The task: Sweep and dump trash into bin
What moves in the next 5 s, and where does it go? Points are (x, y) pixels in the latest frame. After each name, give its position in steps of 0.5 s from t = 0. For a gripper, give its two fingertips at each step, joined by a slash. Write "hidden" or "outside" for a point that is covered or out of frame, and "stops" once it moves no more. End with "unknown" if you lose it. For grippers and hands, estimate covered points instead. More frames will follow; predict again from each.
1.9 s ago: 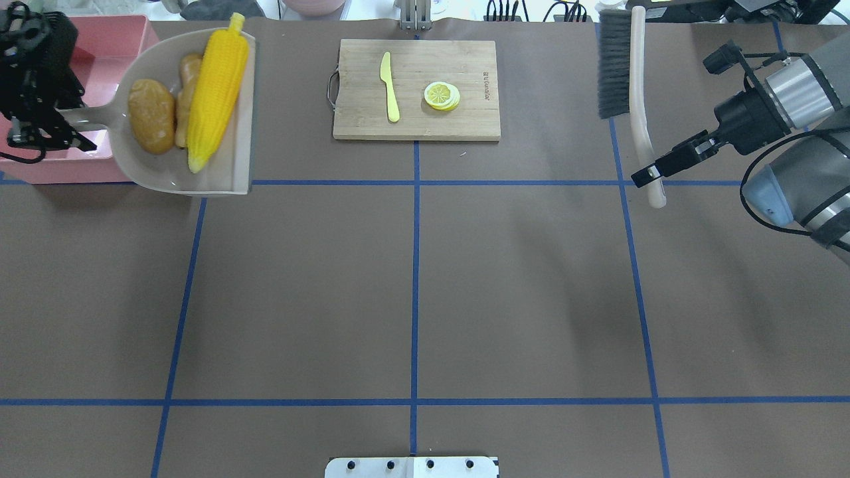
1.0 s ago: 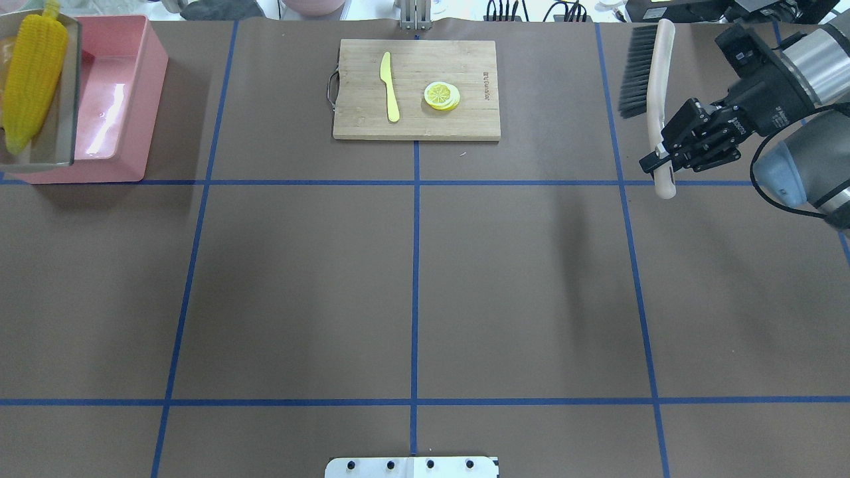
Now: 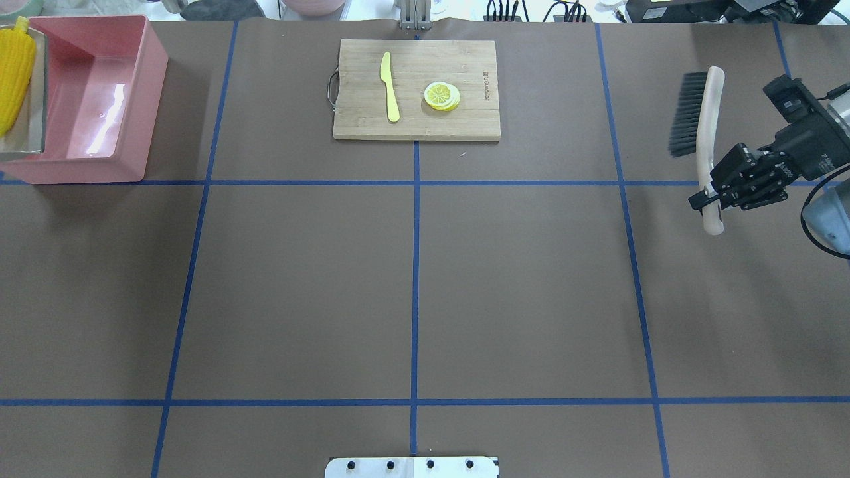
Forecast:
beige dustpan: (11, 93) (12, 94) (14, 96) (19, 96) (22, 96) (28, 98) (34, 104) (27, 103) (12, 75) hidden hidden
hand brush with black bristles: (701, 137) (764, 144) (820, 154) (813, 205) (815, 214) (818, 221) (810, 217) (800, 213) (808, 228) (816, 245) (819, 254)
yellow corn cob: (8, 80) (10, 80) (13, 81) (29, 85) (55, 90) (94, 97) hidden hidden hidden hidden hidden
brown potato: hidden hidden hidden hidden hidden (38, 95) (92, 110) (93, 124) (86, 129) stops
tan ginger root: hidden hidden hidden (4, 78) (29, 82) (72, 88) (113, 96) stops
robot's right gripper: (694, 205)/(702, 212) (757, 190)/(765, 197) (781, 197)/(792, 208) (756, 257)/(771, 268) (808, 300)/(823, 303) outside (844, 304)/outside (804, 277)/(820, 280) (833, 303)/(849, 305) outside outside

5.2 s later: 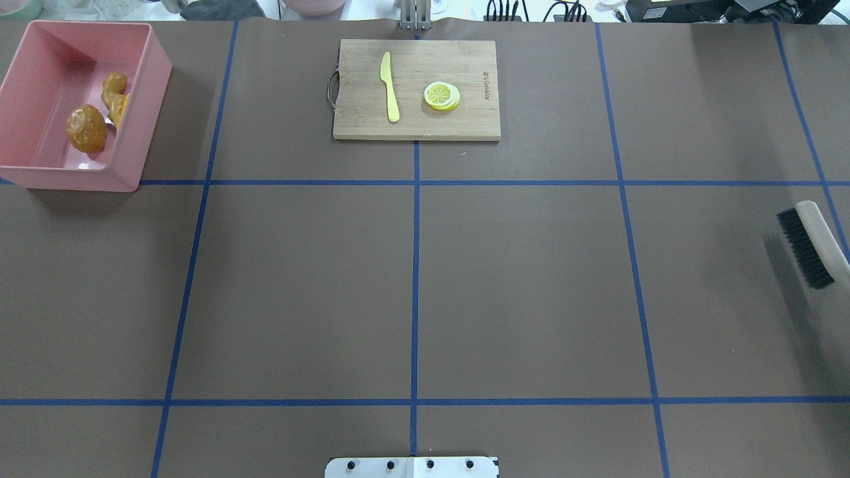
beige dustpan: hidden hidden hidden (87, 16) (174, 76) (237, 156) (262, 233) (262, 259) (267, 267) (280, 281) (286, 293)
hand brush with black bristles: (819, 255) (818, 251) (816, 251) (810, 254) (805, 254) (802, 254) (801, 259) stops
robot's left gripper: outside outside outside outside (65, 90)/(65, 108) (157, 168)/(152, 185) (191, 234)/(183, 250) (178, 258)/(173, 274) (185, 272)/(182, 288) (201, 281)/(198, 297) (209, 290)/(205, 306)
robot's right gripper: outside outside outside outside (842, 327)/outside (839, 326)/outside (827, 321)/outside (809, 297)/outside (834, 275)/outside outside outside

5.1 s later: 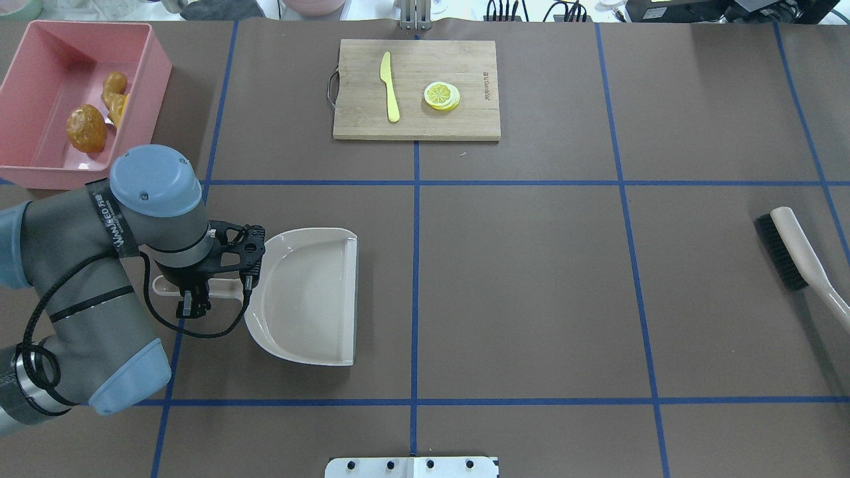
robot's left gripper: (209, 291)/(206, 308) (213, 296)/(209, 312) (215, 287)/(208, 321) (216, 275)/(204, 325) (179, 257)/(169, 310) (66, 181)/(75, 227) outside outside outside outside outside

